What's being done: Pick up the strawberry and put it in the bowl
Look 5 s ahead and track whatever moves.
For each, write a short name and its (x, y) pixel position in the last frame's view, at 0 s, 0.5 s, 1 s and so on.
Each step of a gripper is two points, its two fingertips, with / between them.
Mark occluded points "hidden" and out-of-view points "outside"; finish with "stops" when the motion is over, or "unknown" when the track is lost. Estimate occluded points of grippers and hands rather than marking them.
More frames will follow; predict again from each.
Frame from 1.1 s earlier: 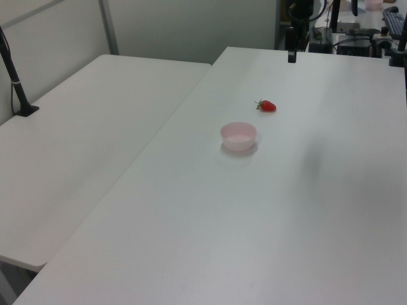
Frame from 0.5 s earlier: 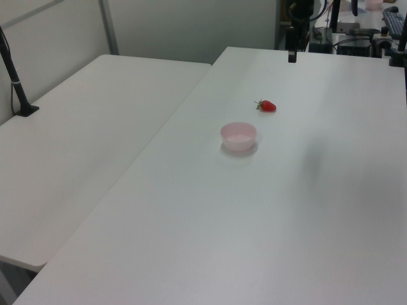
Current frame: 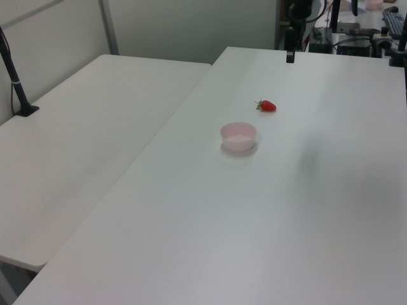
red strawberry: (266, 106) (266, 106) (266, 106) (266, 106) (266, 106) (265, 104) (255, 107) (243, 118) (242, 130) (241, 135) (241, 135)
gripper: (297, 50)/(290, 63) (285, 60)/(280, 73) (275, 78)/(269, 92) (270, 92)/(263, 105) (266, 103)/(260, 114) (264, 104)/(260, 111) (253, 104)/(248, 110) (242, 115)/(236, 121) (241, 129)/(235, 136) (242, 120)/(230, 133) (261, 90)/(249, 105)

